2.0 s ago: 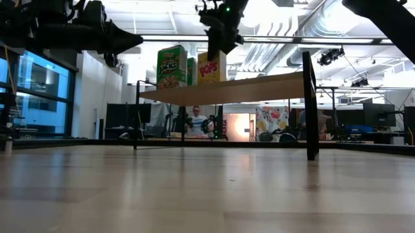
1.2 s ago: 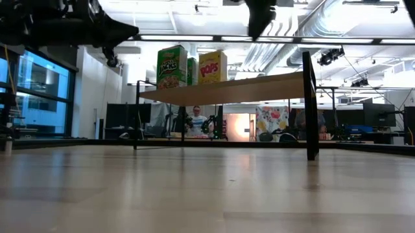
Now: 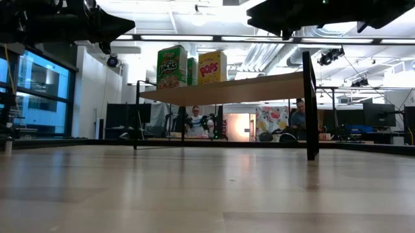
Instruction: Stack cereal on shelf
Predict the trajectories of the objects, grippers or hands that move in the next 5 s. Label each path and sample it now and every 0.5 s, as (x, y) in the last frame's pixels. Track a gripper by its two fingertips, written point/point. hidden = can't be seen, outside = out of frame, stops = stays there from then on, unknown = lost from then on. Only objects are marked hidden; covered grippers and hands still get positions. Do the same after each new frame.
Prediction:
robot's left gripper: (135, 24)/(135, 24) (136, 29)/(133, 18) (137, 30)/(135, 10) (40, 62)/(55, 51) (8, 69)/(20, 60) outside outside outside outside outside/(2, 63) outside
robot's right gripper: (245, 13)/(246, 22) (244, 15)/(246, 24) (244, 16)/(246, 25) (244, 19)/(246, 27) (244, 20)/(246, 28) stops

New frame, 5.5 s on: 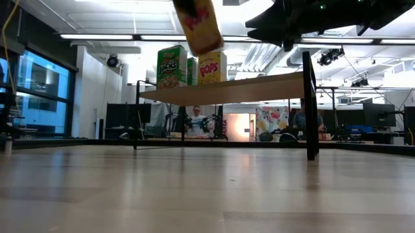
yellow Pops cereal box: (197, 22) (199, 38) (202, 54) (201, 60) (200, 63) (200, 59) (201, 58) (200, 62) stops
robot's left gripper: (196, 17)/(194, 16) (198, 47)/(196, 47) (201, 49)/(197, 49) (203, 60)/(198, 61) (201, 54)/(196, 56) (202, 44)/(198, 46) (202, 44)/(199, 43) (203, 45)/(201, 44) (205, 42)/(203, 43) (196, 9)/(196, 5) (177, 10)/(175, 1)

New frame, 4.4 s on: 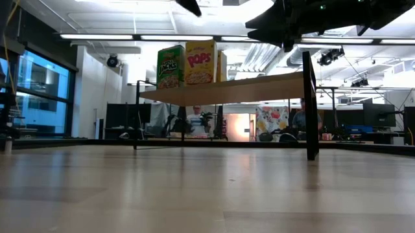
robot's left gripper: (199, 17)/(198, 16) (183, 7)/outside (153, 8)/outside (153, 14)/outside (153, 17)/(148, 5) (153, 24)/(148, 13) (153, 24)/(148, 13) (153, 25)/(149, 14) stops
robot's right gripper: (244, 24)/(246, 35) (245, 26)/(247, 36) (245, 26)/(247, 36) outside outside outside outside outside outside outside outside

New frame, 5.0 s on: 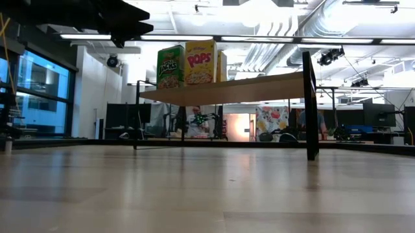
blue Rice Krispies cereal box: hidden hidden hidden hidden hidden hidden (361, 155) (316, 152) (287, 150) stops
robot's left gripper: (153, 27)/(150, 16) (153, 27)/(150, 16) (153, 27)/(150, 16) (153, 30)/(149, 20) (153, 29)/(149, 19) (152, 28)/(148, 15) (149, 14)/outside (148, 18)/(137, 4) (173, 68)/(164, 66) (225, 119)/(225, 119) (243, 136)/(243, 136)
robot's right gripper: outside outside outside outside outside outside outside (298, 79)/(298, 79) (407, 114)/(407, 114) (378, 162)/(378, 162) (357, 158)/(357, 158)

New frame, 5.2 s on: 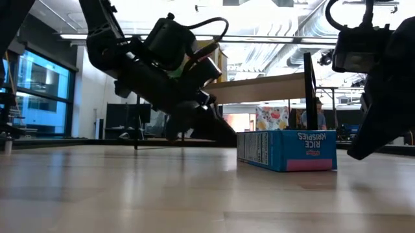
blue Rice Krispies cereal box: (287, 150) (289, 151) (289, 151) (291, 151) (300, 149) (307, 147) (312, 148) (317, 149) (301, 136) (280, 119) (258, 103)
robot's left gripper: (242, 140)/(242, 140) (232, 151)/(232, 151) (241, 139)/(241, 139) (243, 149)/(243, 149) (233, 164)/(233, 164) (238, 152)/(238, 152) (245, 105)/(245, 105) (244, 136)/(244, 136) (234, 149)/(234, 149) (224, 162)/(224, 162) (210, 179)/(210, 179)
robot's right gripper: (351, 157)/(351, 157) (350, 157)/(350, 157) (348, 156)/(348, 156) (345, 153)/(345, 153) (338, 151)/(338, 151) (330, 149)/(330, 149) (365, 167)/(365, 167) (354, 156)/(354, 156) (341, 122)/(341, 122) (318, 82)/(318, 82) (285, 55)/(285, 55)

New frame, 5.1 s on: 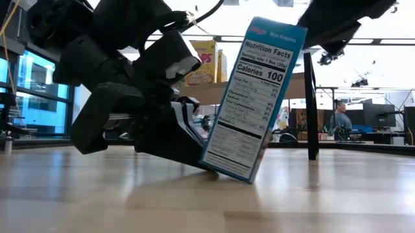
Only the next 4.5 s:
blue Rice Krispies cereal box: (254, 100) (255, 103) (255, 106) (254, 106) stops
robot's left gripper: (210, 179)/(210, 179) (215, 174)/(215, 174) (199, 164)/(199, 164) (160, 89)/(160, 89) outside outside stops
robot's right gripper: (280, 53)/(280, 53) (250, 36)/(250, 36) outside outside outside outside/(277, 9) (223, 22)/(258, 43) (236, 40)/(272, 55) (229, 54)/(266, 69) (224, 39)/(261, 57)

